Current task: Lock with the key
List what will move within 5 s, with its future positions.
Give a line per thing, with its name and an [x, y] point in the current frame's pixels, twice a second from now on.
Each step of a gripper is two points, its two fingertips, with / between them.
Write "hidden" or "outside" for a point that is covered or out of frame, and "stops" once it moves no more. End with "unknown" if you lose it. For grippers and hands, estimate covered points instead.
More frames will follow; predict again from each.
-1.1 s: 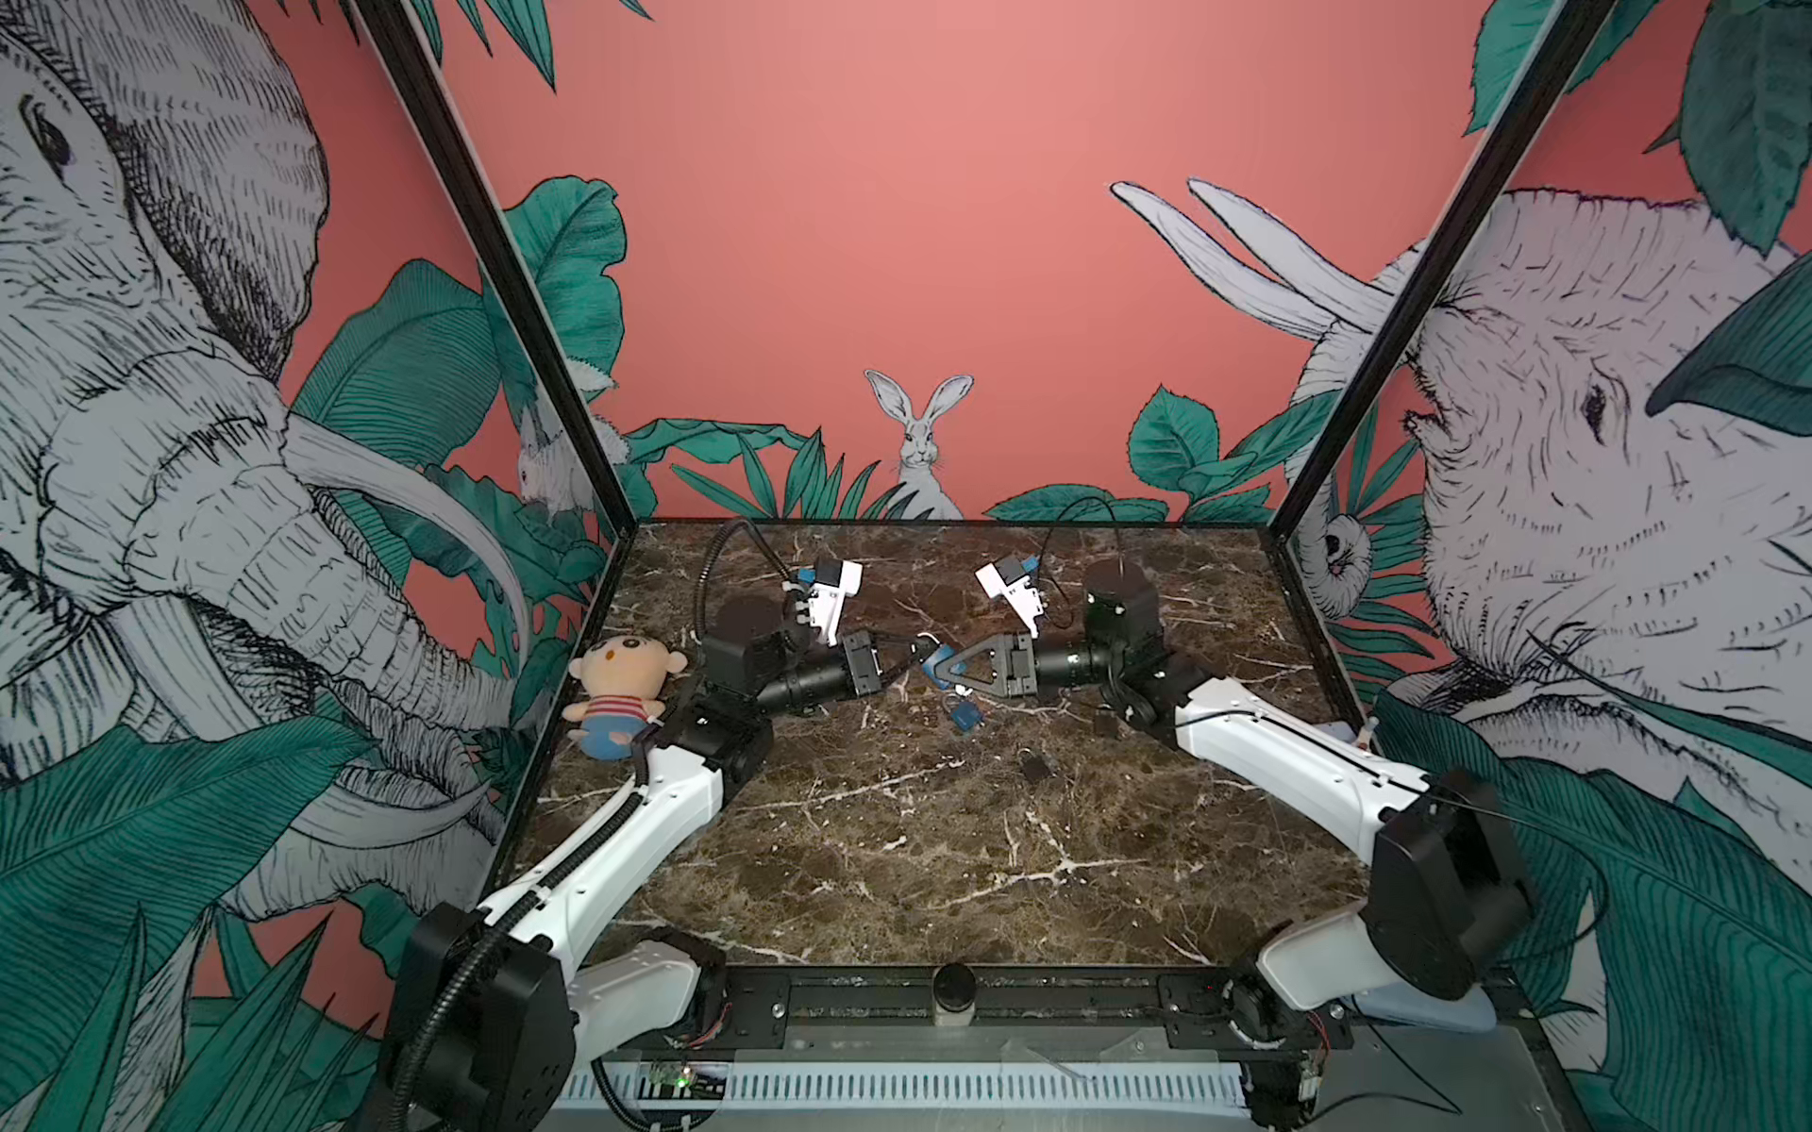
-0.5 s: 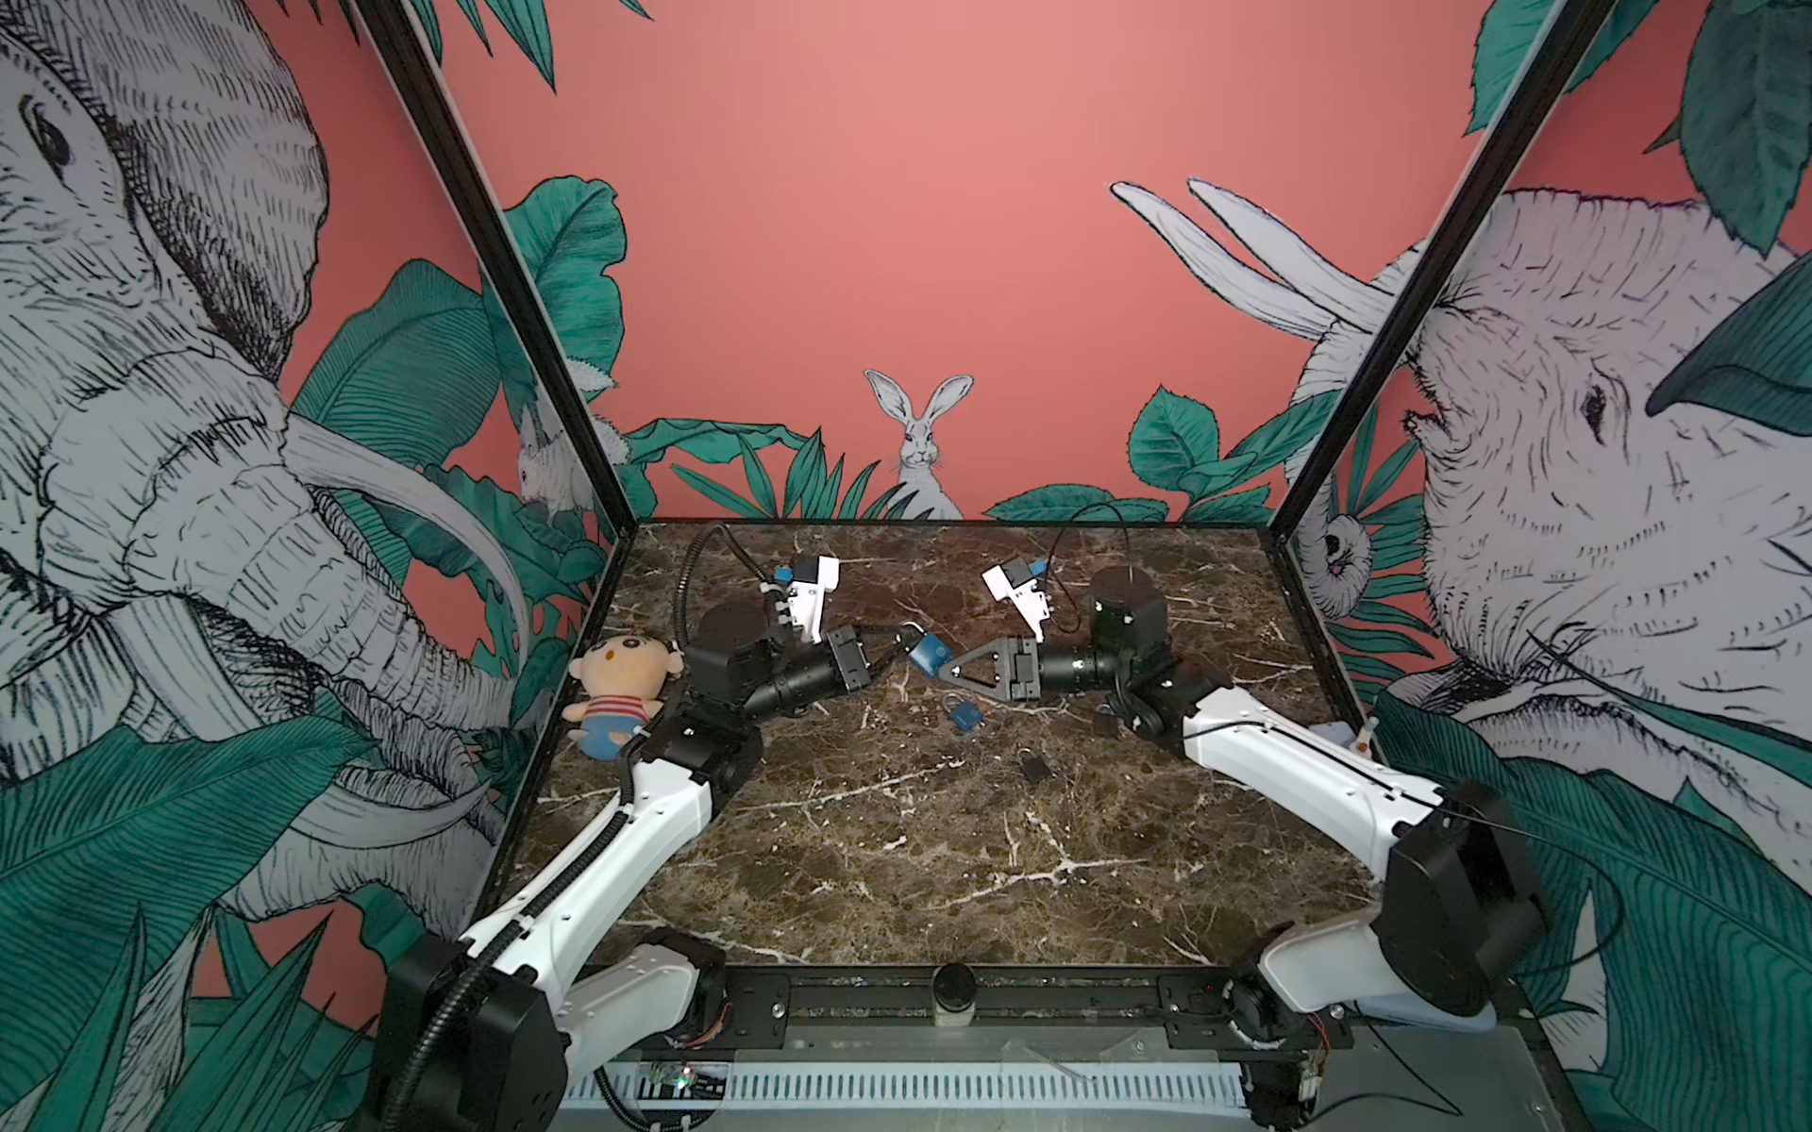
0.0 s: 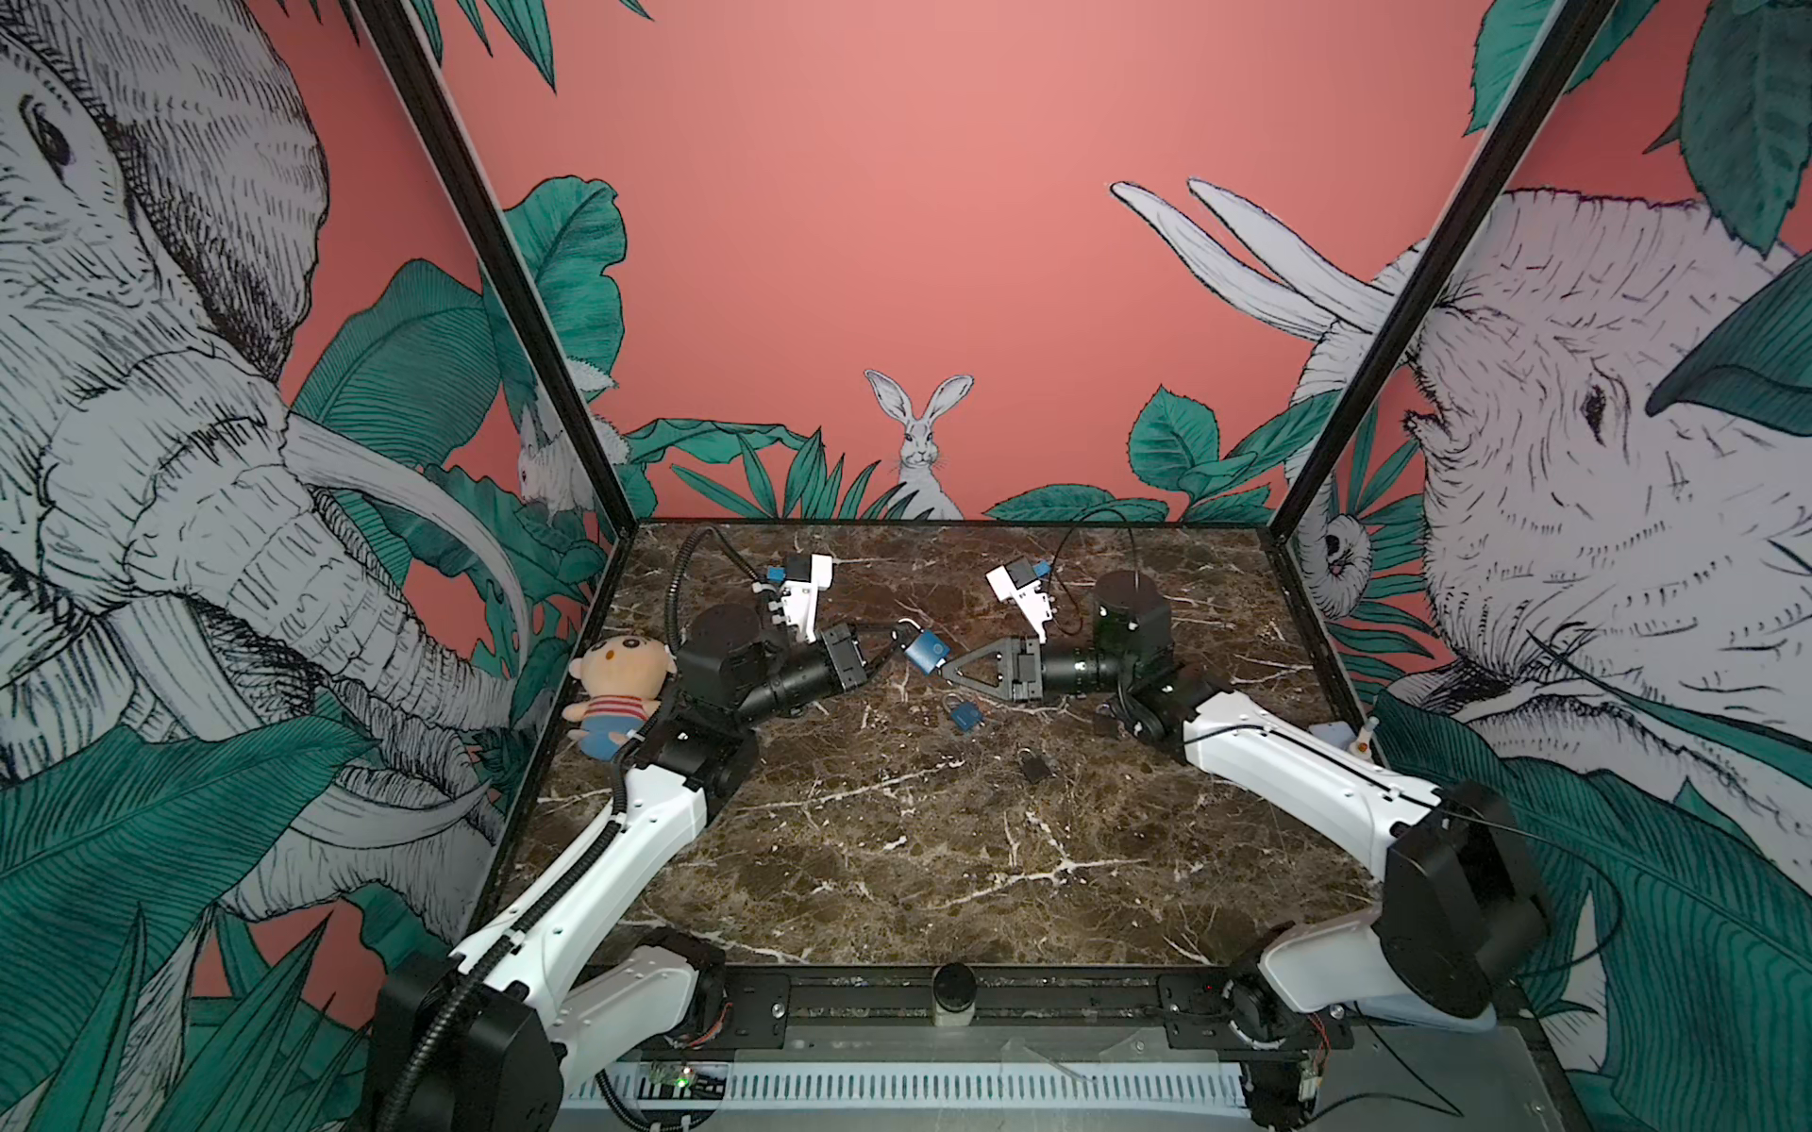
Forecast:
blue padlock: [923, 648] [872, 614] [872, 683] [893, 770] [907, 788] stops
small silver key: [943, 668] [940, 676] [961, 698] [981, 720] [976, 743] [970, 754] [961, 766] [946, 778] [934, 781] stops
robot's left gripper: [904, 627]/[905, 627] [858, 601]/[859, 600] [861, 663]/[861, 662] [886, 751]/[887, 751] [903, 768]/[904, 767] [906, 776]/[909, 775] [886, 774]/[901, 769] [864, 752]/[883, 748] stops
robot's right gripper: [942, 673]/[942, 673] [948, 689]/[948, 689] [970, 709]/[970, 709] [989, 725]/[991, 725] [981, 748]/[982, 747] [974, 756]/[975, 756] [967, 771]/[968, 770] [949, 784]/[950, 784] [938, 788]/[939, 788] stops

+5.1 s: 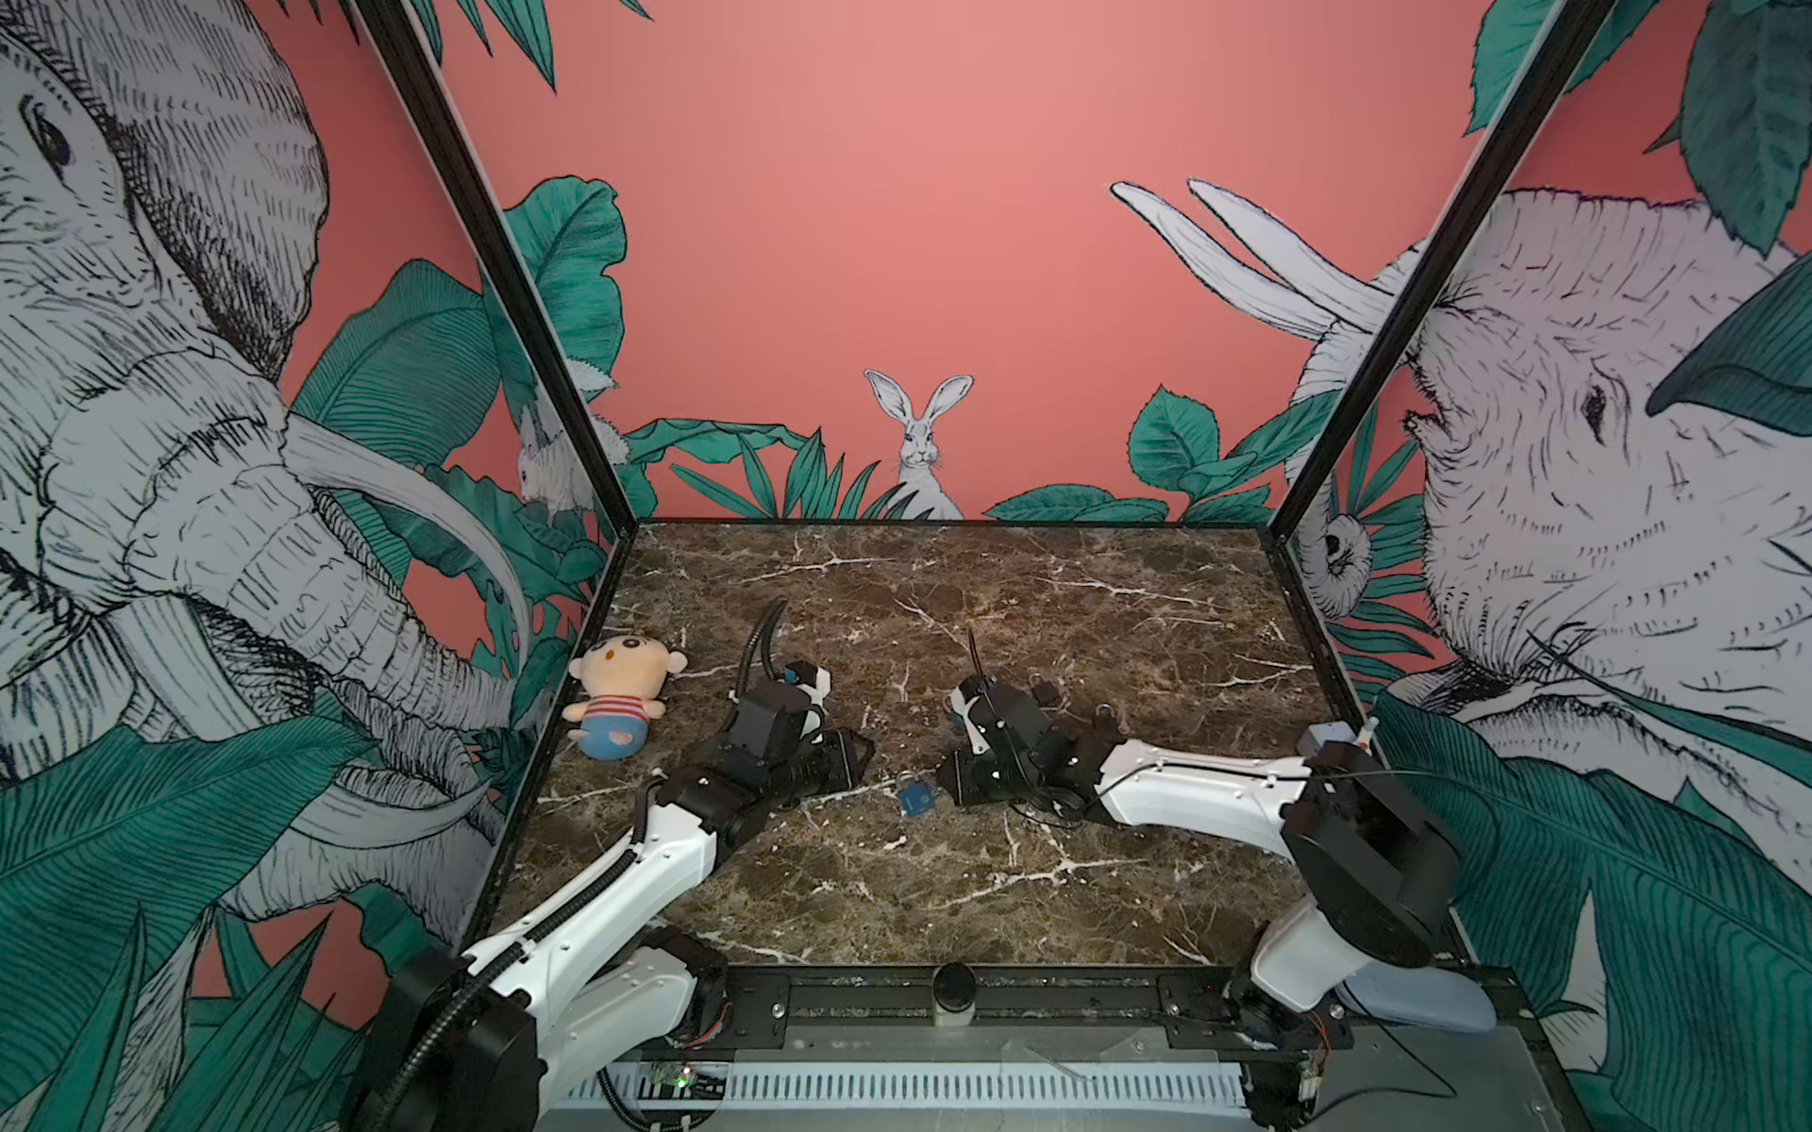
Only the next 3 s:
robot's left gripper: [853, 751]/[872, 747] [823, 699]/[852, 697] [772, 643]/[831, 638] [706, 630]/[776, 630] [687, 642]/[753, 643] [692, 648]/[755, 650] [707, 667]/[767, 673]
robot's right gripper: [937, 776]/[948, 775] [993, 697]/[1015, 692] [1111, 640]/[1185, 634] [1178, 670]/[1254, 675] [1178, 685]/[1250, 692] [1179, 675]/[1249, 683] [1163, 673]/[1230, 674]

